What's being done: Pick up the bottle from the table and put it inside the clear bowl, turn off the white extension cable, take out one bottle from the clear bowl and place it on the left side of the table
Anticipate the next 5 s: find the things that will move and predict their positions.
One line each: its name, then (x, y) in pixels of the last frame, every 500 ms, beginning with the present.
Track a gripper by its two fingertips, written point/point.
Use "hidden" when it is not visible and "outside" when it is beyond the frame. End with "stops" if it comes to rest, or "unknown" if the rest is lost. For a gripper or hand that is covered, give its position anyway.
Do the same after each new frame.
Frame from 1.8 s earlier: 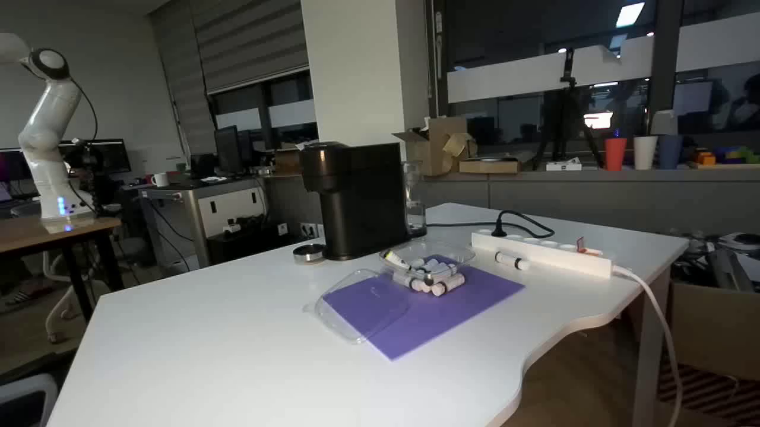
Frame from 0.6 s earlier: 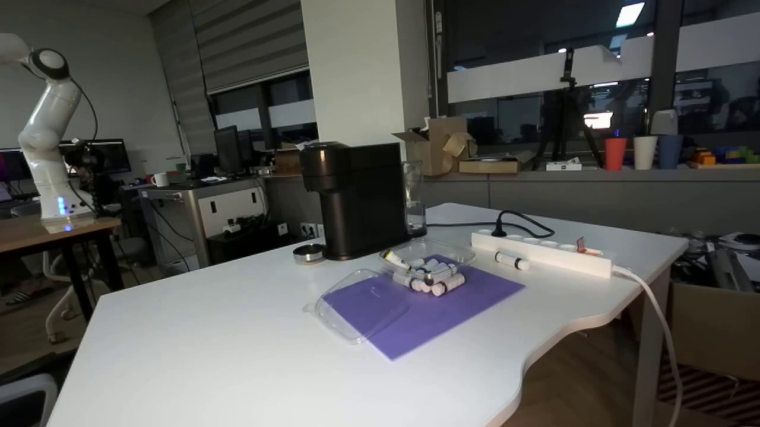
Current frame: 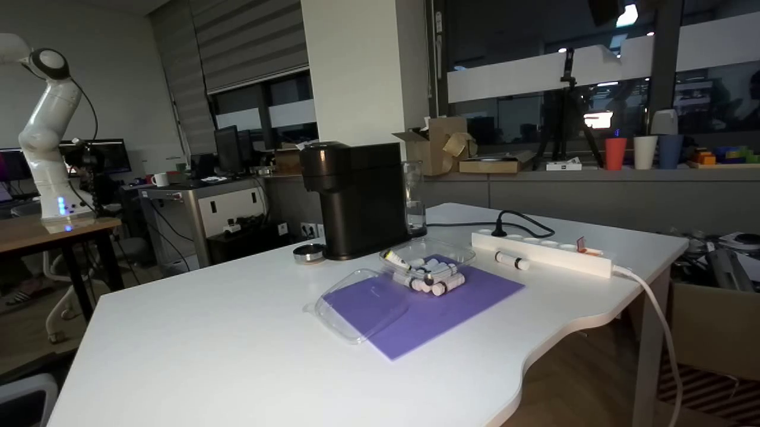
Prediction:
gripper: (644, 12)/(610, 21) (612, 87)/(592, 95) (600, 97)/(579, 105) (597, 98)/(576, 107) (563, 144)/(539, 157) (543, 207)/(518, 218) (531, 233)/(506, 242) (525, 228)/(500, 238) (527, 212)/(504, 229) (522, 208)/(501, 227) (528, 228)/(510, 245)

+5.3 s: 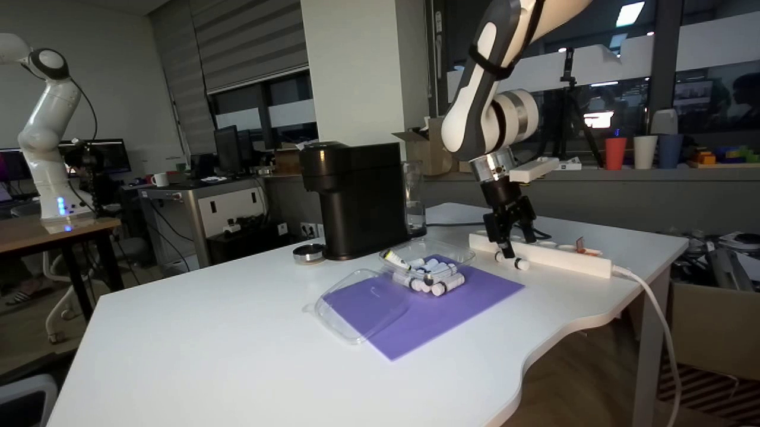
small white bottle with dark band: (512, 261) (512, 261) (511, 261) (507, 262) (487, 249) (463, 232) (439, 216) (446, 244) (444, 256) stops
gripper: (530, 242)/(512, 257) (528, 251)/(510, 265) (526, 261)/(509, 273) (518, 266)/(511, 271) (505, 250)/(499, 254) (459, 215)/(453, 219) (446, 216)/(439, 219) (457, 250)/(450, 253) (456, 251)/(442, 260) (493, 198)/(472, 208) (606, 165)/(591, 173)

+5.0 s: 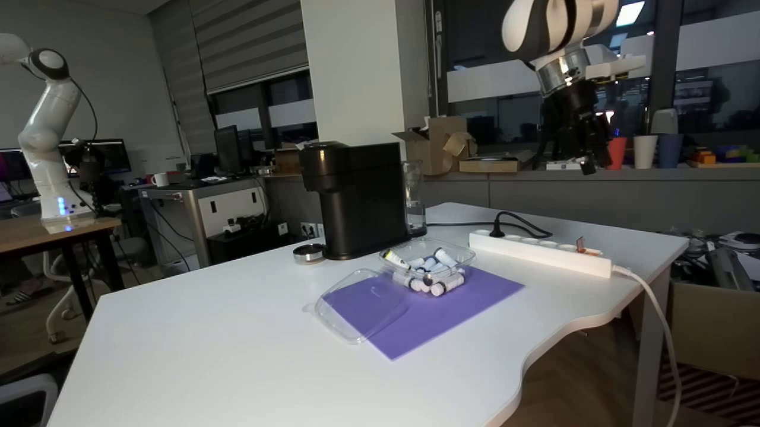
gripper: (606, 165)/(591, 173) (628, 183)/(625, 185) (623, 190)/(622, 190) (635, 217)/(634, 217) (621, 235)/(621, 235) (608, 245)/(608, 245) (599, 250)/(599, 250) stops

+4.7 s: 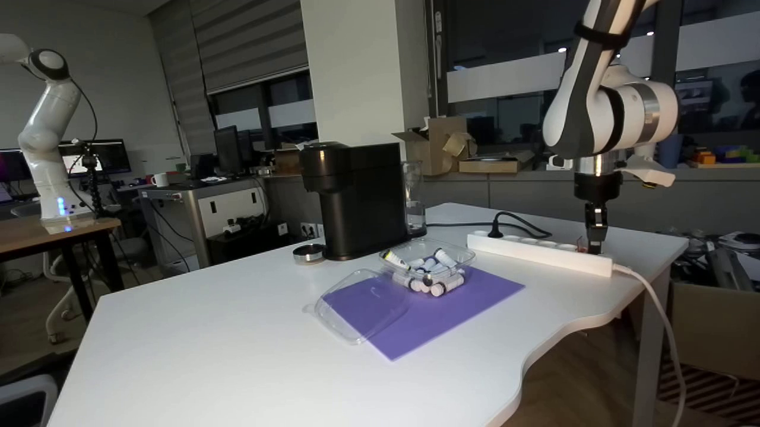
gripper: (595, 252)/(595, 253) (590, 252)/(590, 252) (566, 240)/(566, 240) (528, 225)/(528, 225) (493, 235)/(493, 235) (491, 229)/(490, 237) (491, 181)/(487, 203) (483, 183)/(477, 210) (474, 181)/(467, 209) (443, 196)/(435, 222) (428, 211)/(418, 235)

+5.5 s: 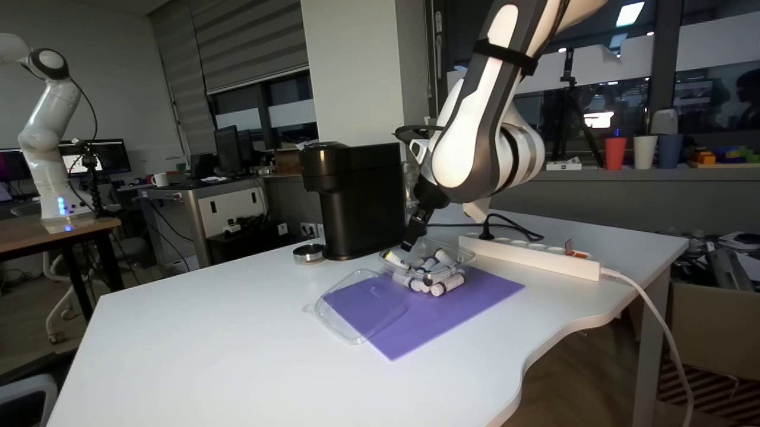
small white bottle with yellow band: (397, 261) (397, 261) (398, 261) (399, 260) (391, 254) (363, 240) (340, 227) (340, 222) (341, 217) (341, 216) (340, 224)
gripper: (418, 225)/(407, 248) (414, 233)/(402, 255) (409, 245)/(398, 262) (401, 257)/(396, 263) (395, 246)/(391, 252) (377, 233)/(373, 238) (334, 224)/(329, 228) (332, 224)/(323, 228) (344, 218)/(332, 220) stops

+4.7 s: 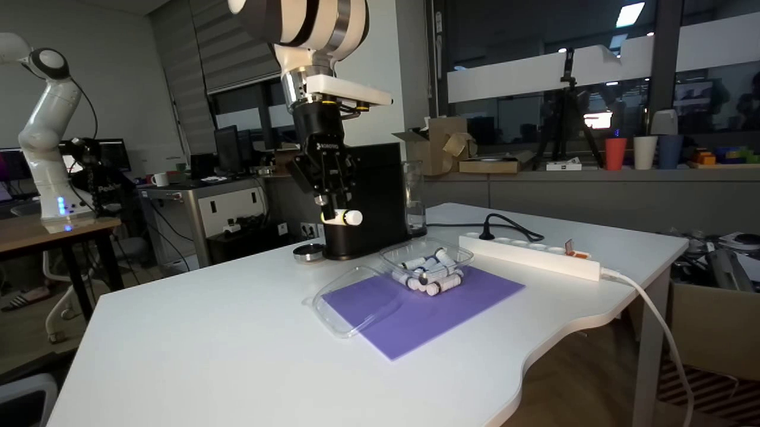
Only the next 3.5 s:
small white bottle with yellow band: (342, 217) (338, 229) (319, 267) (309, 308) (289, 331) (285, 332) (281, 334) (279, 334)
gripper: (343, 217)/(331, 219) (339, 229)/(327, 231) (324, 266)/(312, 270) (312, 304)/(299, 309) (294, 327)/(280, 331) (291, 327)/(267, 334) (299, 313)/(251, 327) (297, 303)/(244, 318)

